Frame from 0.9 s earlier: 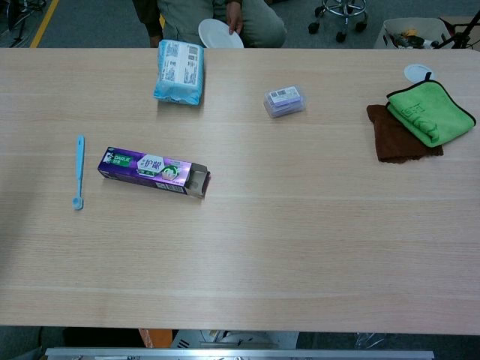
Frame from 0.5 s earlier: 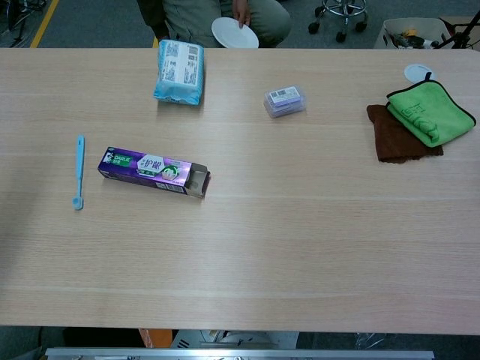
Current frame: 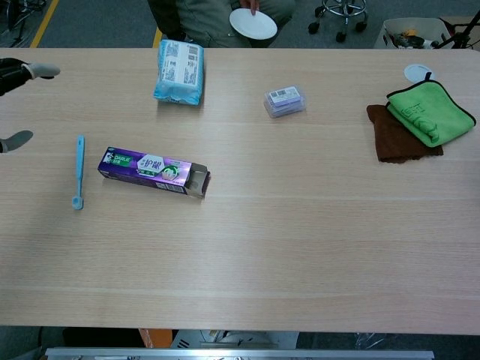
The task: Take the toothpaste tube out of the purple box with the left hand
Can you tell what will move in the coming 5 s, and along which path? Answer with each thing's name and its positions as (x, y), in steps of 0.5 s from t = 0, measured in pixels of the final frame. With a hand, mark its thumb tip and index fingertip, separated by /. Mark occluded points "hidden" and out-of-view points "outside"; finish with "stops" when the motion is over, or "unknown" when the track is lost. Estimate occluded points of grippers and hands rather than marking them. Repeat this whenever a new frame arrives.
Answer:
purple toothpaste box: (153, 172) (153, 172) (153, 172) (153, 172) (156, 168) (149, 153) (156, 134) (164, 126) (166, 146) (153, 162) (148, 164)
purple toothpaste tube: hidden hidden hidden hidden hidden hidden (217, 166) (249, 179) (269, 187) stops
white plate: (253, 24) (247, 28) (232, 31) (217, 32) (214, 32) (227, 28) (243, 20) (248, 18) (240, 24) (214, 27) (150, 47)
robot hand: (32, 133)/(59, 71) (94, 153)/(130, 107) (113, 170)/(148, 131) (119, 178)/(150, 143) (125, 175)/(146, 146) (113, 154)/(138, 128) (119, 135)/(149, 108) (124, 127)/(153, 99) (129, 151)/(152, 121) (121, 172)/(143, 142) (106, 158)/(128, 110)
human hand on the left: (191, 43)/(186, 51) (186, 43)/(182, 51) (174, 42)/(169, 50) (163, 42)/(159, 51) (161, 42)/(157, 50) (171, 40)/(166, 49) (185, 40)/(179, 49) (190, 40)/(184, 49) (179, 40)/(174, 49) (188, 27)/(181, 33) (150, 39)/(154, 39)
human hand on the right: (253, 15)/(258, 12) (250, 19)/(255, 16) (240, 24)/(247, 22) (227, 27)/(235, 27) (226, 26)/(234, 27) (235, 21)/(243, 20) (245, 13)/(251, 11) (248, 11)/(253, 8) (241, 16)/(248, 14) (223, 21)/(232, 20) (221, 22)/(221, 27)

